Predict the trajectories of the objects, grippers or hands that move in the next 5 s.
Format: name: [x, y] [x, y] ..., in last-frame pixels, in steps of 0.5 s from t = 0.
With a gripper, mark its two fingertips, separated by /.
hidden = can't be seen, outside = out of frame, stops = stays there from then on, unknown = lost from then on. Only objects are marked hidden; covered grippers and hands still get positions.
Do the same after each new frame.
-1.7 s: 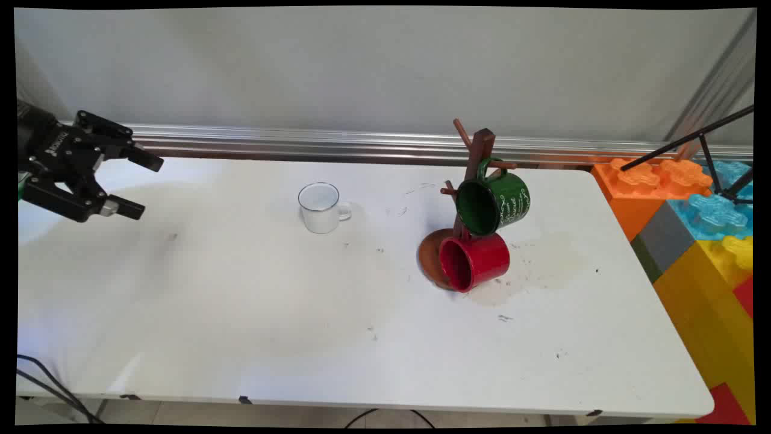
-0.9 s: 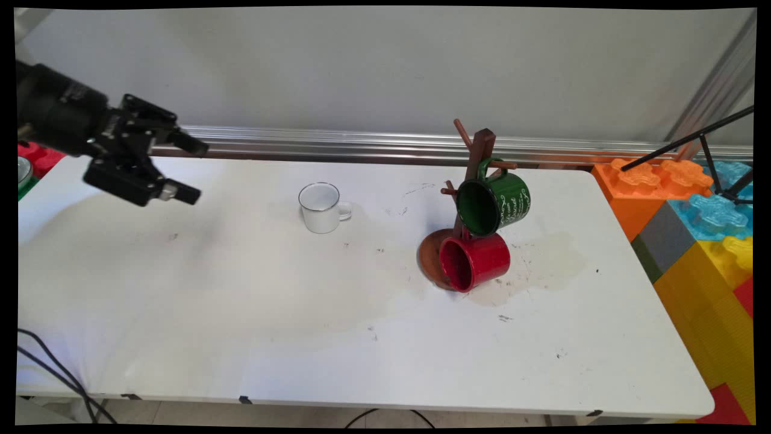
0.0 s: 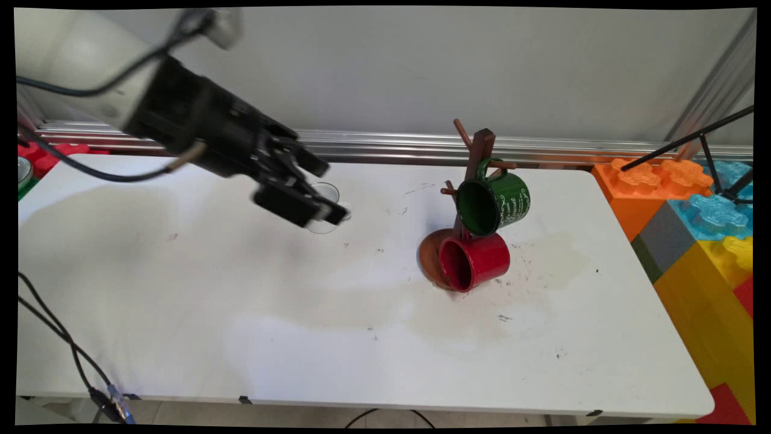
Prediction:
black two-finger gripper: [346, 217]/[325, 170] [418, 231]/[390, 186] [467, 243]/[433, 201] [493, 253]/[459, 209] [500, 253]/[468, 210] [503, 251]/[472, 209] [506, 250]/[477, 207] [513, 251]/[484, 208] [520, 252]/[490, 208] [527, 250]/[497, 210] [527, 234]/[513, 215]

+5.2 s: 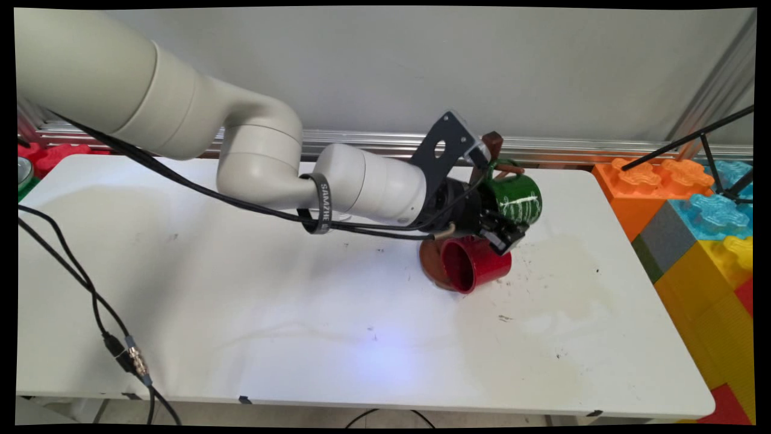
green mug with white lettering: [507, 200] [507, 192] [511, 189] [514, 196] [518, 203] [514, 215] [501, 219] [482, 223] [443, 218] [390, 215] [337, 217]
black two-finger gripper: [526, 225]/[520, 218] [528, 216]/[523, 210] [532, 215]/[527, 208] [533, 224]/[529, 217] [535, 233]/[530, 226] [529, 246]/[525, 239] [512, 253]/[508, 245] [489, 259]/[485, 252] [445, 253]/[442, 246] [389, 247]/[386, 241] [334, 246]/[332, 240]

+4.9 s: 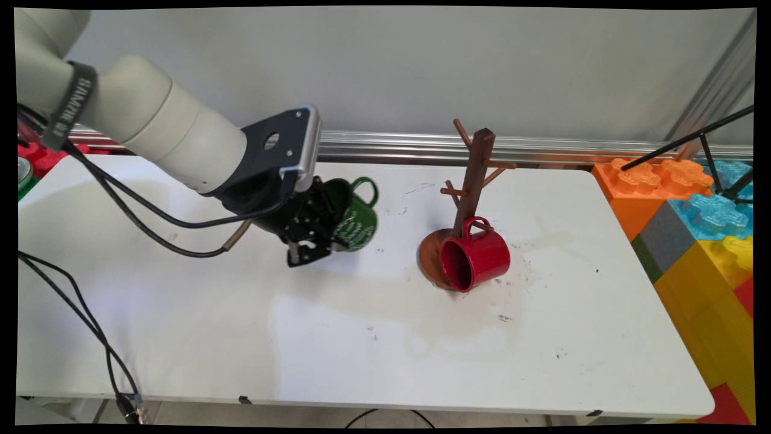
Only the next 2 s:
green mug with white lettering: [346, 216] [316, 220] [312, 232] [313, 243] [317, 253]
black two-finger gripper: [343, 246]/[341, 240] [310, 247]/[309, 241] [303, 256]/[302, 250] [302, 265]/[301, 259] [306, 273]/[305, 267]

